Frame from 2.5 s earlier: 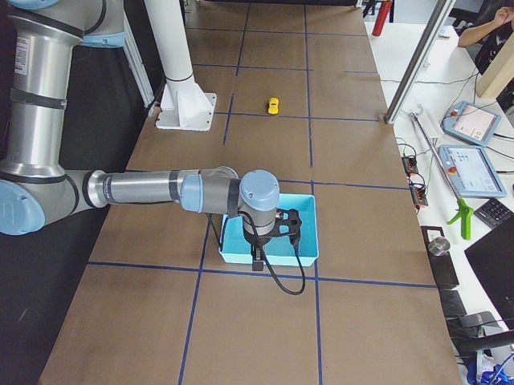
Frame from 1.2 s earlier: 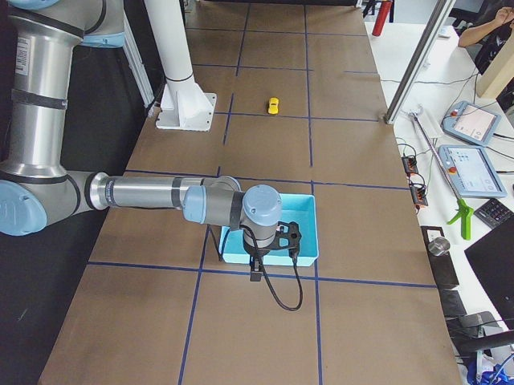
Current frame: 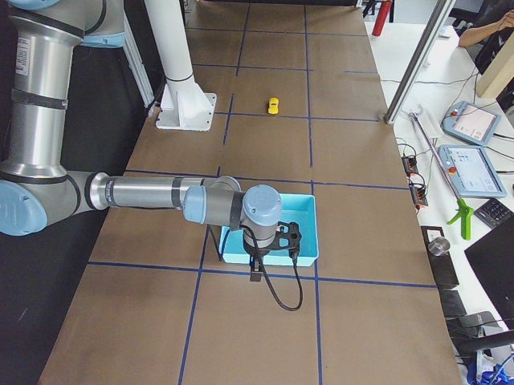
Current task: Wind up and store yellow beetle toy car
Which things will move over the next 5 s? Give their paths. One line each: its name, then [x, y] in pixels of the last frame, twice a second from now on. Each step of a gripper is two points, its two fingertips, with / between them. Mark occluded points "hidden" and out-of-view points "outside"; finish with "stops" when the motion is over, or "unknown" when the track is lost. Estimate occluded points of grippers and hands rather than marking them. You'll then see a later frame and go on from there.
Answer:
robot's left gripper: outside/[293, 2] [307, 10]/[296, 17] [302, 29]/[287, 36] [287, 60]/[270, 61] [279, 89]/[262, 87] [284, 93]/[267, 92] [290, 101]/[273, 99] [286, 106]/[269, 104] [284, 108]/[268, 106] stops

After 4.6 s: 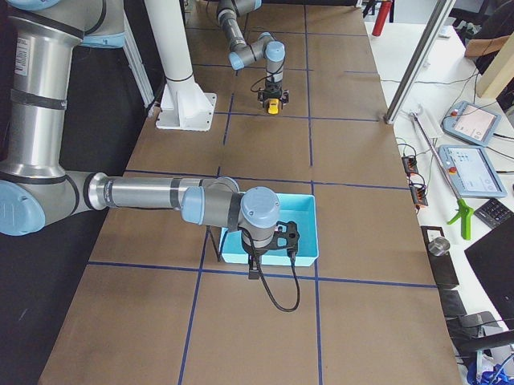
yellow beetle toy car: [273, 106] [273, 106] [274, 106] [277, 105] [279, 105] [279, 105] [280, 101] [281, 97] [282, 98] [281, 116] [276, 182]
robot's left gripper: [285, 110]/[268, 108] [283, 110]/[269, 109] [282, 110]/[273, 109] [286, 109]/[277, 108] [288, 111]/[278, 110] [287, 112]/[278, 111] [286, 110]/[277, 110] [291, 101]/[282, 101] [294, 92]/[283, 91] [298, 86]/[282, 85] [299, 78]/[283, 76]

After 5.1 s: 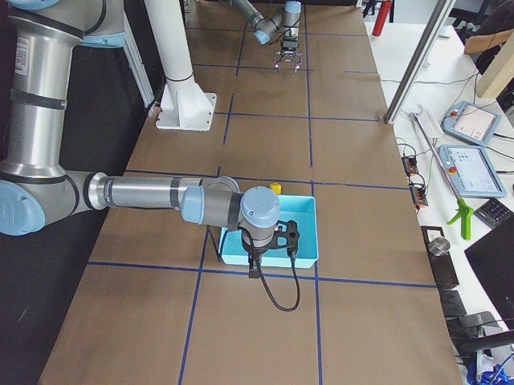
robot's left gripper: [299, 76]/[284, 75] [306, 57]/[291, 56] [308, 35]/[295, 36] [309, 19]/[301, 24] [305, 6]/[299, 13] outside/[291, 3] outside/[284, 1] stops
robot's right gripper: [255, 242]/[254, 271] [255, 242]/[254, 271] [256, 239]/[255, 268] [257, 236]/[257, 265] [262, 230]/[268, 257] [272, 221]/[283, 245] [278, 196]/[295, 212] [273, 182]/[295, 188] [265, 179]/[287, 182] [261, 186]/[282, 188] [261, 189]/[281, 190]

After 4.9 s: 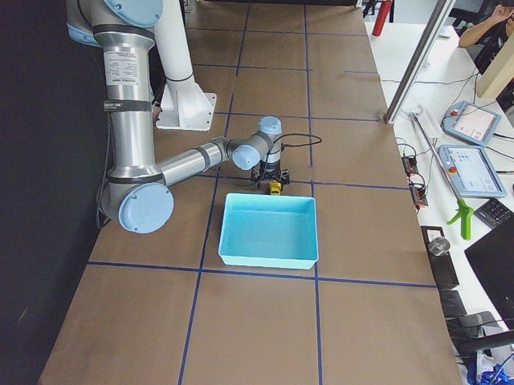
yellow beetle toy car: [275, 188] [275, 185] [276, 181] [274, 191] [270, 209] [267, 227] [266, 238] [268, 244] stops
robot's right gripper: [260, 188]/[281, 190] [266, 190]/[280, 191] [272, 187]/[282, 187] [268, 176]/[279, 176] [260, 195]/[272, 195] [257, 225]/[270, 225] [261, 239]/[273, 239] [262, 244]/[274, 244] [264, 240]/[276, 240] [258, 236]/[277, 236] [257, 226]/[281, 230]

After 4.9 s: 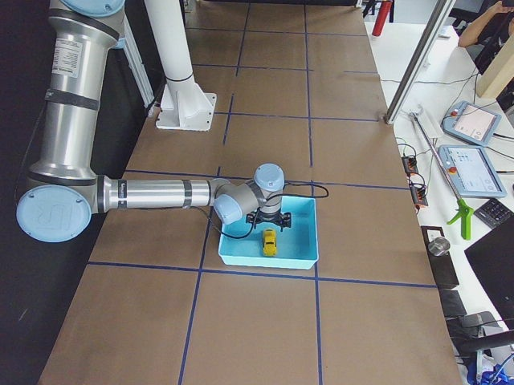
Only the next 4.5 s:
robot's right gripper: [256, 228]/[280, 230] [254, 228]/[278, 239] [254, 233]/[268, 257] [262, 241]/[260, 269] [252, 248]/[242, 277] [251, 247]/[243, 275] [254, 242]/[248, 269] [254, 248]/[248, 275] [260, 243]/[255, 270] [261, 242]/[256, 269]

